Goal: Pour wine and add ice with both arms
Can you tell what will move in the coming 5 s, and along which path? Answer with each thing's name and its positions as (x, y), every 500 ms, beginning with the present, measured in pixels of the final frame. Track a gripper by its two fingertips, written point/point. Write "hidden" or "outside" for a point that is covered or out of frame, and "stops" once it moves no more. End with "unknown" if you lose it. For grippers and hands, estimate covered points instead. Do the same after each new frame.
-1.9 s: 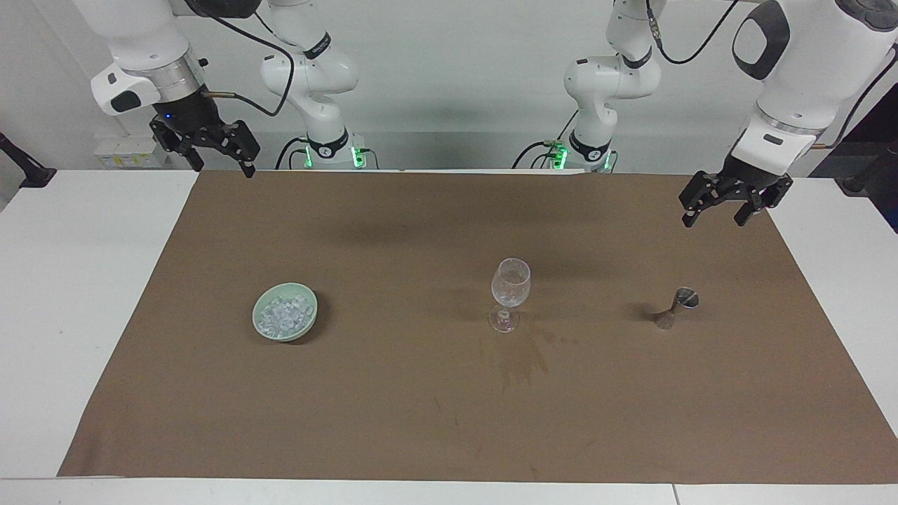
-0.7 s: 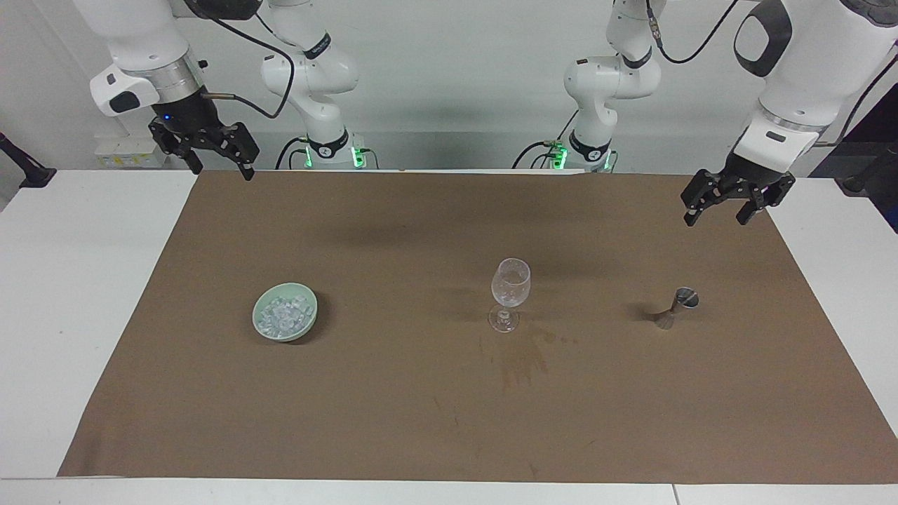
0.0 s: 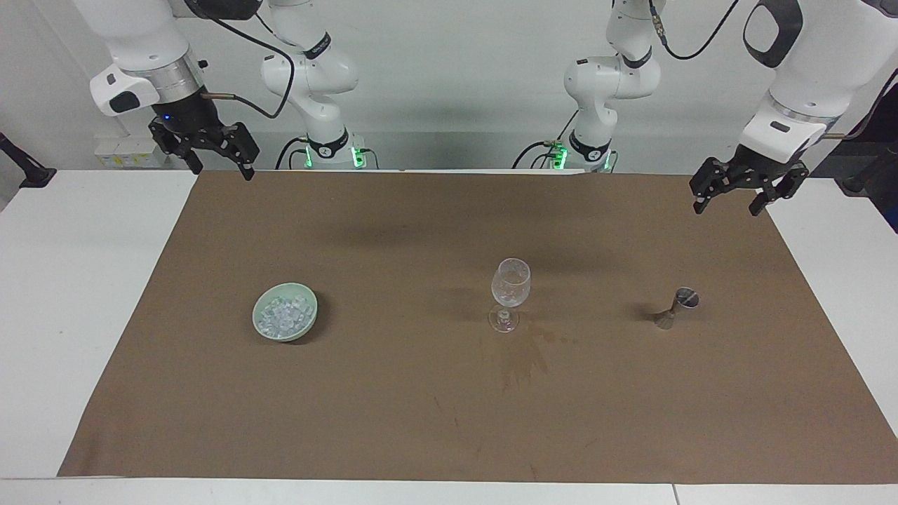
robot's left gripper: (699, 210)/(751, 212) (733, 245)/(784, 253) (760, 266)/(809, 288) (745, 258)/(781, 292) (731, 269)/(758, 306) (696, 289)/(712, 324) (685, 294)/(698, 325) (686, 299)/(702, 330) (684, 296)/(698, 326) (674, 300)/(688, 328) (669, 303)/(680, 326)

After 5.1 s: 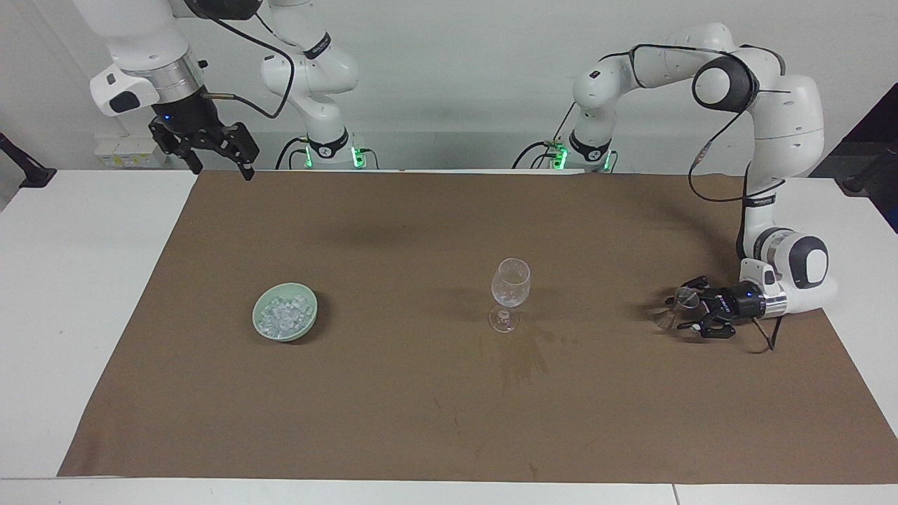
metal jigger: (676, 309) (676, 309) (676, 309) (675, 309) (674, 309) (672, 299) (655, 288) (622, 282) (593, 274) (577, 269) (565, 266)
robot's left gripper: (668, 303)/(680, 326) (666, 304)/(677, 325) (665, 305)/(673, 321) (666, 308)/(671, 319) (666, 308)/(670, 316) (667, 300)/(671, 308) (638, 290)/(641, 299) (616, 279)/(618, 289) (584, 270)/(585, 279) (568, 269)/(569, 279) (557, 265)/(558, 275)

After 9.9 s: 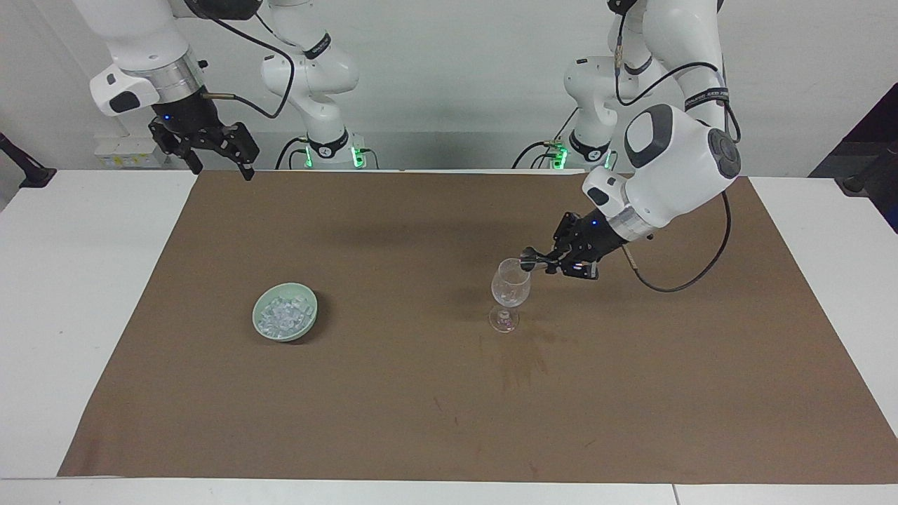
metal jigger: (546, 261) (546, 261) (544, 261) (542, 260) (542, 259) (542, 257) (543, 255) (544, 255) (547, 256) (596, 266) (665, 279)
robot's left gripper: (546, 262)/(549, 271) (547, 262)/(549, 272) (546, 262)/(549, 271) (544, 262)/(547, 270) (547, 262)/(549, 270) (546, 255)/(550, 264) (549, 254)/(553, 262) (552, 253)/(556, 261) (553, 254)/(557, 262) (598, 262)/(603, 271) (673, 279)/(677, 288)

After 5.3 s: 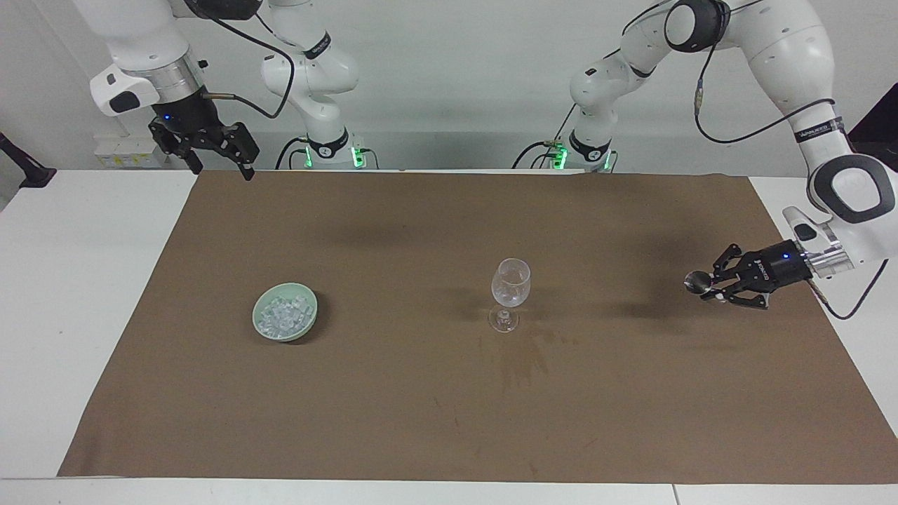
metal jigger: (706, 286) (699, 299) (697, 302) stops
robot's left gripper: (697, 289)/(701, 298) (687, 299)/(691, 307) (687, 302)/(691, 311) (685, 303)/(689, 311) (682, 304)/(686, 312) (681, 302)/(687, 314) (680, 298)/(688, 315) (700, 290)/(712, 310) (732, 266)/(742, 287) (712, 242)/(726, 266) (705, 238)/(733, 257)
robot's right gripper: (200, 170)/(249, 176) (204, 192)/(253, 196) (226, 270)/(274, 269) (250, 303)/(295, 296) (262, 309)/(304, 301) (262, 309)/(303, 302) (264, 314)/(296, 308) (265, 315)/(295, 312) (269, 315)/(292, 313) stops

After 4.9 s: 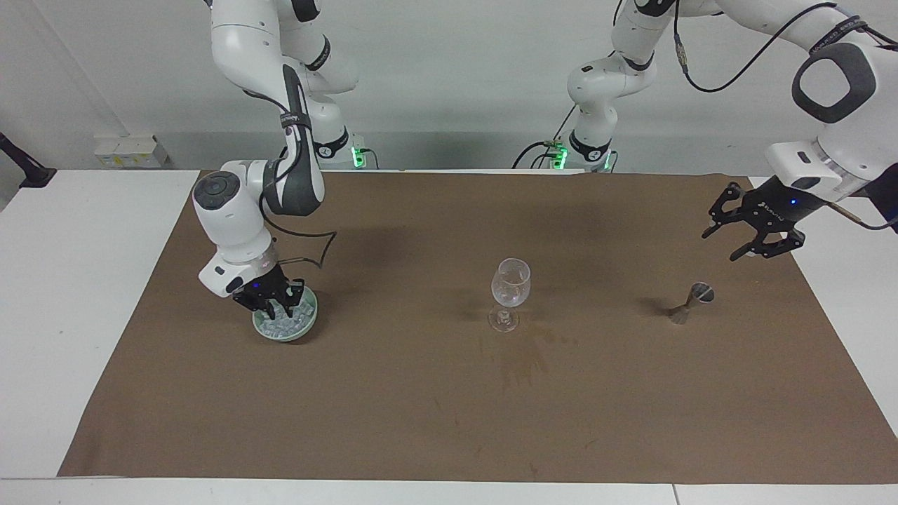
clear ice cube: (281, 311) (273, 298) (298, 274) (381, 249) (459, 242) (503, 257) (517, 264) (518, 266) (516, 271) (514, 282) (511, 296)
robot's left gripper: (705, 236)/(732, 257) (709, 236)/(742, 241) (702, 204)/(741, 203) (702, 191)/(746, 188) (699, 199)/(747, 196) (692, 216)/(742, 214) (691, 216)/(741, 215) (685, 221)/(731, 222) (688, 216)/(736, 217) (695, 216)/(745, 215) (697, 216)/(747, 215)
robot's right gripper: (274, 316)/(289, 314) (264, 302)/(280, 300) (281, 278)/(299, 276) (372, 256)/(389, 255) (457, 242)/(473, 241) (498, 269)/(514, 268) (511, 269)/(528, 268) (510, 271)/(526, 271) (508, 278)/(524, 277) stops

